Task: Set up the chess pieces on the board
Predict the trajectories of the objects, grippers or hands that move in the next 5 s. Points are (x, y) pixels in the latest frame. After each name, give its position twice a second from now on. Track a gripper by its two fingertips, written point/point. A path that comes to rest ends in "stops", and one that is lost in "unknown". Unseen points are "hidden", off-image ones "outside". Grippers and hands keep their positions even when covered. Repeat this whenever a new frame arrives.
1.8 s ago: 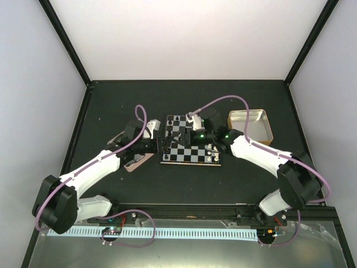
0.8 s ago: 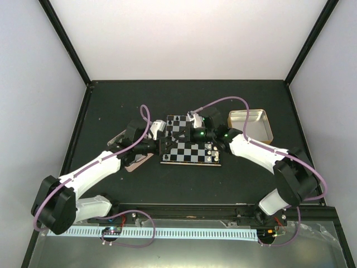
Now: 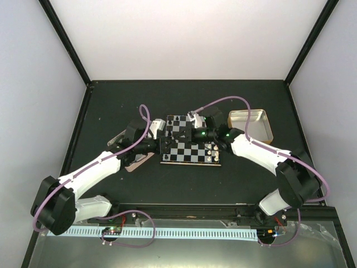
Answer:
black chess piece: (173, 139) (173, 138) (173, 137) (173, 136) (174, 129) hidden hidden hidden hidden hidden (170, 128)
left gripper: (175, 141)/(175, 143) (175, 140)/(175, 143) (175, 140)/(175, 143) (174, 139)/(174, 144) (169, 137)/(168, 145) (156, 142)/(157, 147) (152, 143)/(154, 148) stops
right gripper: (173, 135)/(173, 140) (173, 135)/(173, 139) (173, 134)/(173, 138) (172, 133)/(173, 136) (174, 127)/(174, 130) (172, 123)/(174, 125) (171, 125)/(173, 126) (169, 128)/(172, 129) stops

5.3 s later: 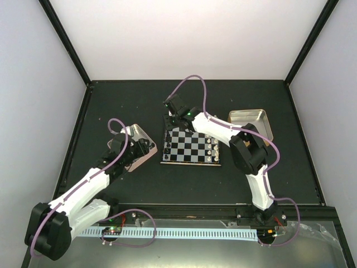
left gripper: (150, 142)/(152, 148) (147, 142)/(149, 149) (147, 142)/(149, 149) (147, 142)/(149, 149) (145, 142)/(145, 149) (134, 141)/(129, 147) (122, 145)/(116, 149) (120, 146)/(116, 149) (126, 145)/(124, 147) (139, 142)/(137, 145) (151, 139)/(151, 142)
right gripper: (166, 127)/(171, 128) (166, 133)/(171, 134) (166, 136)/(170, 137) (166, 136)/(170, 137) (167, 135)/(171, 137) (171, 131)/(174, 135) (178, 134)/(180, 139) (178, 133)/(180, 139) (177, 131)/(179, 137) (176, 128)/(177, 134) (174, 125)/(175, 131)

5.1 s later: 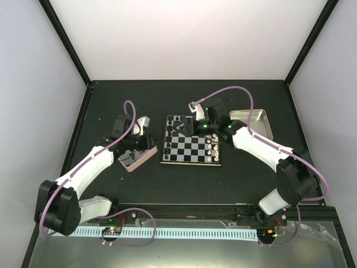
black chess rook: (155, 140) (170, 140) (172, 140) (172, 138) (173, 128) (174, 113) (171, 117) hidden hidden hidden hidden
left gripper: (155, 138)/(155, 141) (171, 139)/(171, 142) (173, 140)/(173, 143) (173, 139)/(172, 144) (168, 135)/(167, 143) (158, 131)/(155, 140) (151, 133)/(150, 143) (152, 135)/(150, 145) (153, 137)/(151, 146) stops
right gripper: (174, 124)/(175, 131) (171, 127)/(172, 133) (170, 132)/(172, 136) (170, 134)/(172, 137) (172, 125)/(173, 128) (174, 112)/(175, 114) (170, 116)/(172, 117) (168, 119)/(171, 120) (168, 119)/(171, 120) (168, 119)/(172, 120) (169, 114)/(174, 115)

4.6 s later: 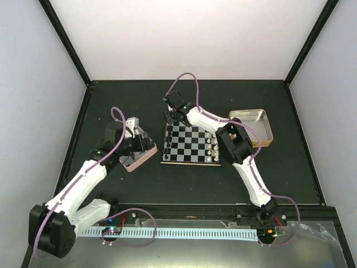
left gripper: (153, 137)/(152, 146) (151, 139)/(149, 148) (145, 143)/(141, 151) (137, 149)/(130, 156) (134, 147)/(125, 153) (133, 146)/(124, 152) (132, 146)/(122, 152) (131, 148)/(122, 155) (129, 150)/(122, 157) (128, 151)/(123, 157) (127, 152)/(123, 156)
right gripper: (167, 119)/(172, 120) (169, 112)/(174, 114) (173, 114)/(177, 117) (179, 119)/(181, 125) (181, 121)/(183, 127) (181, 121)/(183, 127) (181, 122)/(183, 128) (187, 127)/(189, 133) (190, 129)/(191, 136) stops

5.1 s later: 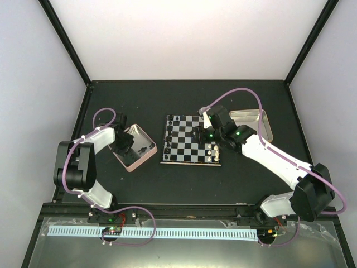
black chess pawn: hidden hidden hidden hidden (197, 157) (201, 171) (205, 182) hidden hidden hidden hidden
left gripper: (126, 153)/(123, 156) (126, 153)/(124, 156) (140, 143)/(139, 146) (155, 135)/(154, 139) (168, 132)/(167, 138) (171, 133)/(169, 140) (171, 136)/(168, 143) stops
right gripper: (191, 131)/(192, 137) (191, 131)/(192, 137) (189, 129)/(190, 135) (186, 126)/(187, 131) (183, 122)/(184, 128) (192, 138)/(194, 145) (200, 162)/(205, 167) (202, 180)/(208, 183) (199, 190)/(205, 193) (199, 196)/(204, 197) (199, 195)/(202, 196)

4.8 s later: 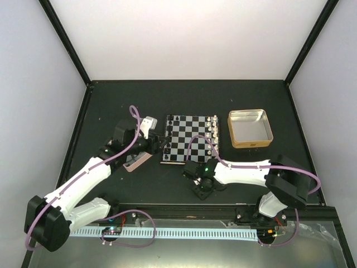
black chess pawn: hidden hidden hidden (181, 155) (179, 149) (176, 138) hidden hidden hidden hidden hidden
left gripper: (171, 137)/(168, 143) (173, 140)/(171, 146) (180, 147)/(178, 152) (183, 152)/(180, 156) (180, 148)/(179, 150) (178, 136)/(177, 138) (180, 130)/(178, 132) (179, 127)/(177, 128) (178, 126)/(175, 126) stops
right gripper: (201, 197)/(204, 198) (194, 185)/(196, 187) (186, 167)/(188, 169) (182, 157)/(184, 160) (183, 153)/(186, 157) (193, 143)/(195, 150) (205, 140)/(205, 149) stops

